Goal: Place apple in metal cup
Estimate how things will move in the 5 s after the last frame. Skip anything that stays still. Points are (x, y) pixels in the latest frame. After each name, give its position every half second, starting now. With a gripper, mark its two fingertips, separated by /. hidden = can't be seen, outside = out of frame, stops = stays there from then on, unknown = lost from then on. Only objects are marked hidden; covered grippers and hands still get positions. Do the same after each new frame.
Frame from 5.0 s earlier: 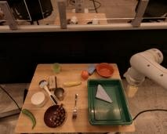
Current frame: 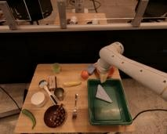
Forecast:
robot's right gripper: (101, 82)/(93, 67) (98, 81)/(91, 66) (96, 81)/(88, 67) (96, 80)/(86, 67) (95, 76)/(81, 66) (93, 73)/(78, 66) (91, 73)/(75, 68) (90, 74)/(75, 69) (89, 75)/(75, 70) (90, 77)/(76, 72) (88, 76)/(79, 73)

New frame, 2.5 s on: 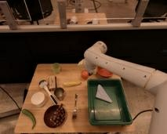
red apple: (85, 75) (85, 75) (85, 75) (84, 75) (84, 75) (84, 75) (83, 75) (81, 75) (80, 76) (78, 76) (76, 77)
robot's right gripper: (93, 73)/(78, 66) (91, 73)/(75, 68) (90, 74)/(75, 69) (89, 75)/(75, 70) (90, 77)/(76, 72) (88, 76)/(79, 73) (87, 75)/(82, 73) (84, 74)/(83, 74) (83, 75)/(80, 75) (83, 76)/(79, 75) (78, 76)/(77, 76)

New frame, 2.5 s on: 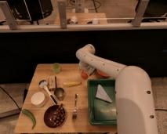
red apple: (84, 75) (83, 75) (81, 75) (80, 76) (78, 76) (76, 77) (75, 77) (73, 77) (72, 78) (70, 78) (68, 78)
robot's right gripper: (88, 76)/(79, 73) (87, 75)/(82, 73) (84, 74)/(83, 74) (83, 75)/(80, 75) (83, 76)/(79, 75) (78, 76)/(77, 76) (77, 76)/(75, 76) (76, 77)/(73, 76) (74, 77)/(72, 77) (71, 78)/(69, 77) (68, 78)/(66, 78)

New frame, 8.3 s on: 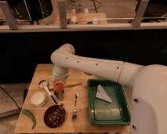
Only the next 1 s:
red apple: (59, 87) (58, 90) (58, 93)
robot's right gripper: (58, 86)/(56, 86) (57, 88)/(55, 88) (59, 93)/(52, 93)

